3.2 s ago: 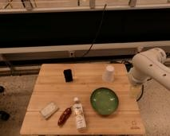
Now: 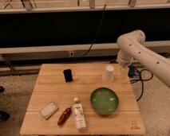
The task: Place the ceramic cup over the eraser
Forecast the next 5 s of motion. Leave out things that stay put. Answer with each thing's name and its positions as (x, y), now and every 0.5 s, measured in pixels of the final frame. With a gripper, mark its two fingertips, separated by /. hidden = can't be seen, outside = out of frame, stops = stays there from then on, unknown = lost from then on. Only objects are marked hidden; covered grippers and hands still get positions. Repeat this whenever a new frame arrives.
robot's right gripper: (122, 79)/(117, 63) (119, 75)/(114, 61) (118, 74)/(112, 60) (115, 74)/(110, 61) (114, 76)/(109, 63) (113, 78)/(108, 65) (113, 79)/(107, 66) (112, 80)/(106, 67) (112, 80)/(105, 67) stops

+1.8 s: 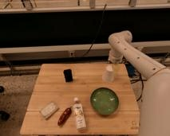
robot's right gripper: (115, 76)/(109, 63) (114, 77)/(108, 64) (113, 79)/(107, 66) (112, 79)/(106, 67) (112, 80)/(105, 67) (111, 80)/(105, 67) (111, 80)/(104, 67) (111, 79)/(104, 67) (110, 79)/(104, 67) stops

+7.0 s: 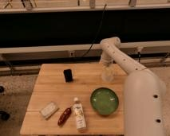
white ceramic cup: (108, 74) (108, 74) (108, 74) (108, 73) (108, 72) (106, 71) (99, 65) (92, 65) (86, 66) (79, 67) (71, 67)
robot's right gripper: (108, 77)/(100, 66) (109, 77)/(101, 65) (111, 77)/(103, 66) (110, 76)/(104, 68) (109, 72)/(107, 71) (106, 69)/(105, 68) (97, 64)/(97, 64) (91, 64)/(91, 63) (85, 65)/(84, 64) (78, 66)/(78, 65) (71, 65)/(70, 65)

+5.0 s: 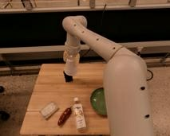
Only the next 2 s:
white ceramic cup: (71, 67) (64, 67) (58, 67) (56, 65) (58, 63)
robot's right gripper: (71, 65)/(70, 65) (64, 65)/(62, 65) (57, 65)/(56, 65) (56, 64)/(55, 64) (57, 62)/(56, 62)

